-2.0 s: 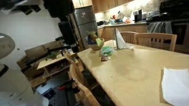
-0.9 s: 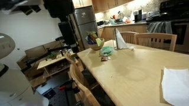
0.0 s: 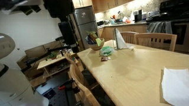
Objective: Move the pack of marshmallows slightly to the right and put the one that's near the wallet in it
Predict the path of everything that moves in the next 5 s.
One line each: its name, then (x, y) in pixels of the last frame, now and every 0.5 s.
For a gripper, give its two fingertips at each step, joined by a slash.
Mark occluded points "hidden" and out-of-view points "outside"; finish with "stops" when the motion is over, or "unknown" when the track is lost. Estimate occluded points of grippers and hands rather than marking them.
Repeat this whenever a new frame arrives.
gripper: (77, 51)/(76, 41) (77, 51)/(76, 41) (78, 48)/(76, 41) (81, 34)/(75, 36) (83, 27)/(74, 34) (85, 31)/(75, 37) (86, 33)/(75, 39) (91, 31)/(81, 37) (93, 26)/(85, 34) (93, 28)/(86, 36) (92, 31)/(85, 39)

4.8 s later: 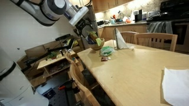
gripper: (92, 29)/(85, 37) (90, 34)/(84, 41) (88, 34)/(84, 40) (88, 33)/(83, 40) (90, 35)/(85, 42) (95, 34)/(88, 39) (97, 35)/(91, 40) (98, 38)/(92, 42) (97, 40)/(92, 44) (99, 43)/(94, 47) (103, 43)/(99, 48)

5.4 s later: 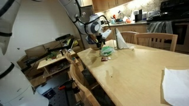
green and clear marshmallow bag: (107, 51) (107, 51) (107, 51) (107, 51) (107, 51) (107, 51) (107, 51) (107, 51) (108, 51) (109, 50) (111, 49)
gripper: (105, 44)/(101, 49) (105, 45)/(101, 50) (107, 46)/(104, 51) (106, 45)/(104, 50) (105, 45)/(104, 50) (105, 47)/(104, 52) (105, 47)/(104, 52) (105, 49)/(104, 51) (105, 50)/(105, 50) (106, 47)/(106, 47) (108, 45)/(108, 45)

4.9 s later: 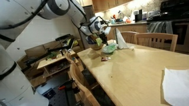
green and clear marshmallow bag: (110, 48) (112, 50) (112, 53) (113, 53) (117, 51) (123, 55) (128, 58) (129, 58) (129, 57) (131, 56) (131, 56)
gripper: (108, 45)/(108, 45) (109, 47)/(109, 47) (109, 50)/(108, 50) (109, 50)/(108, 50) (114, 47)/(114, 47) (121, 48)/(121, 49) (125, 54)/(124, 54) (121, 57)/(121, 57) (119, 55)/(119, 55) (123, 52)/(123, 53) (123, 52)/(118, 54)

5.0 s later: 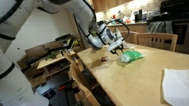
gripper: (123, 52)/(118, 54) (119, 52)/(112, 56) (112, 49)/(106, 53) (112, 49)/(106, 53) (111, 51)/(105, 55) (112, 53)/(106, 57) (113, 54)/(107, 58) (112, 55)/(108, 58) (111, 56)/(109, 57) stops

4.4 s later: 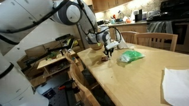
white marshmallow: (110, 58) (110, 57) (110, 57) (110, 56) (110, 56) (111, 58) (114, 60) (117, 60) (118, 61) (116, 60) (115, 59)
gripper: (111, 56)/(109, 57) (110, 57)/(110, 57) (110, 56)/(110, 56) (109, 54)/(109, 54) (109, 54)/(109, 54) (111, 56)/(111, 56) (114, 59)/(114, 59) (117, 58)/(117, 58) (118, 59)/(118, 59) (115, 59)/(115, 59) (115, 59)/(115, 59)

